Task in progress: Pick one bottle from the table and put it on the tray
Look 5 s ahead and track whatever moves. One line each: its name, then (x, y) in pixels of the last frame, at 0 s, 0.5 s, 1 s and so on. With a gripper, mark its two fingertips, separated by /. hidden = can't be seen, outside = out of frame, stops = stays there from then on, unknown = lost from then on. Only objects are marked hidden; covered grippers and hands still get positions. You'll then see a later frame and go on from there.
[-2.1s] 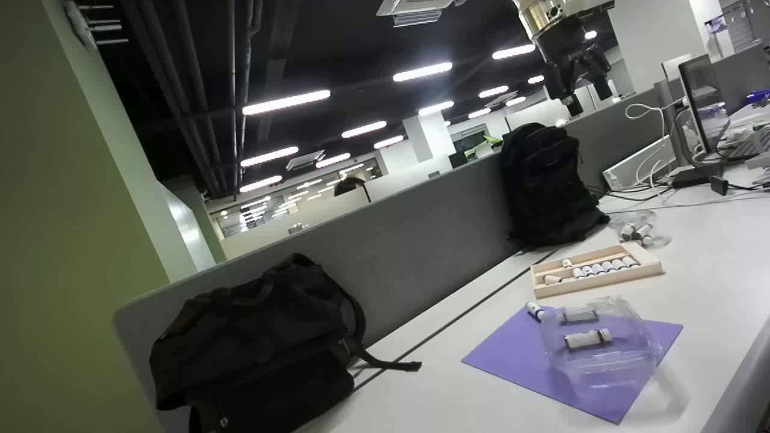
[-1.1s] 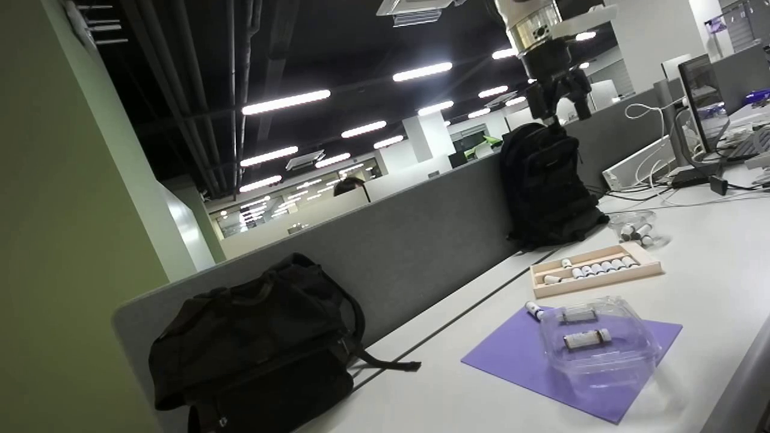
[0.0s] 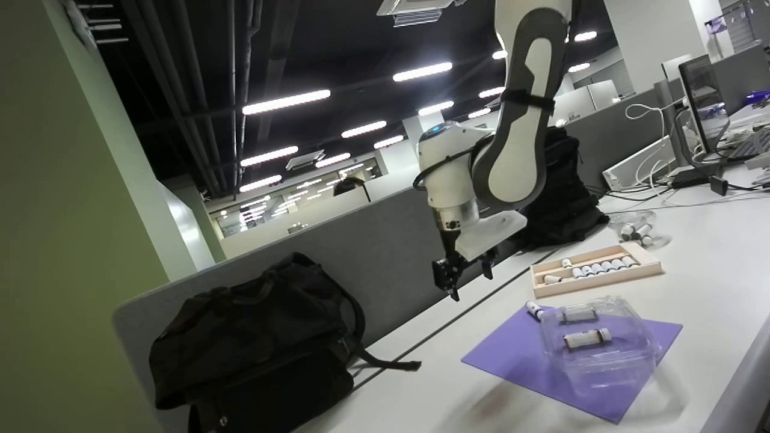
gripper: (486, 278)/(456, 297) (499, 299)/(473, 323) (498, 299)/(472, 324) (518, 292)/(486, 310) (550, 279)/(514, 287) (539, 273)/(505, 277) (533, 302)/(497, 308) (531, 303)/(496, 310) (542, 305)/(507, 312) (543, 311)/(516, 317) (538, 312)/(528, 313)

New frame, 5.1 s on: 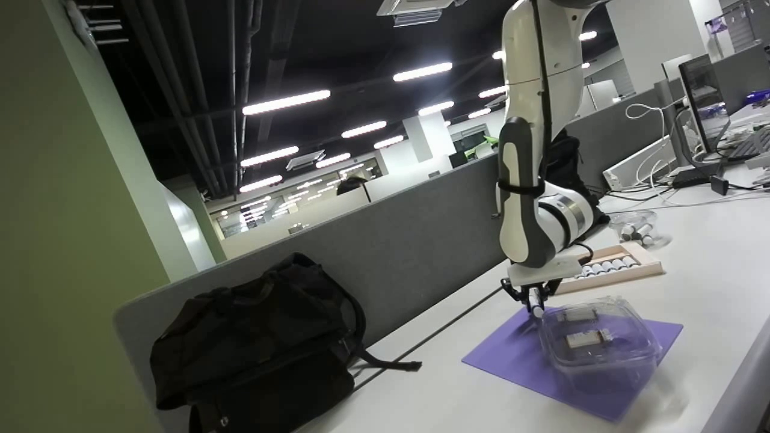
small white bottle: (535, 302) (549, 276) (553, 271) (557, 266) (555, 249) (550, 239) (541, 250) (541, 260) (540, 266) (542, 272) (545, 275)
gripper: (539, 307)/(529, 309) (553, 283)/(543, 284) (556, 282)/(546, 283) (562, 271)/(551, 272) (560, 249)/(550, 249) (554, 240)/(545, 241) (545, 254)/(536, 254) (544, 263)/(535, 264) (543, 270)/(533, 271) (546, 276)/(536, 276) (548, 279)/(538, 280)

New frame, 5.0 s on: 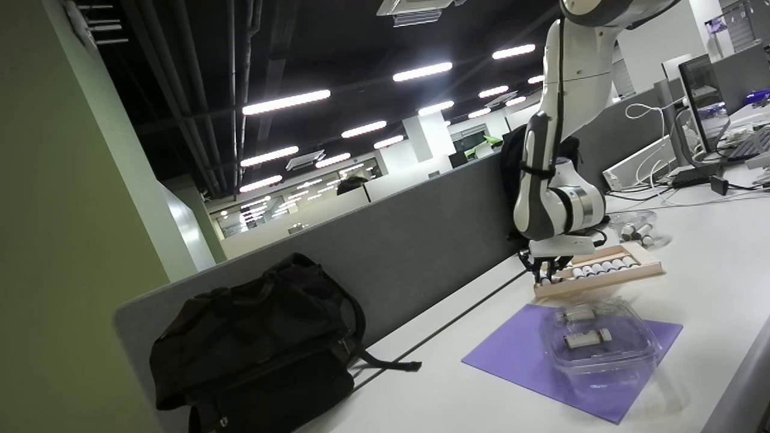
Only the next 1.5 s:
small white bottle: (545, 275) (555, 277) (566, 276) (569, 277)
wooden tray of bottles: (597, 269) (601, 269) (608, 268) (616, 266)
gripper: (548, 279)/(538, 280) (562, 284)/(552, 285) (573, 280)/(563, 281) (579, 271)/(553, 273)

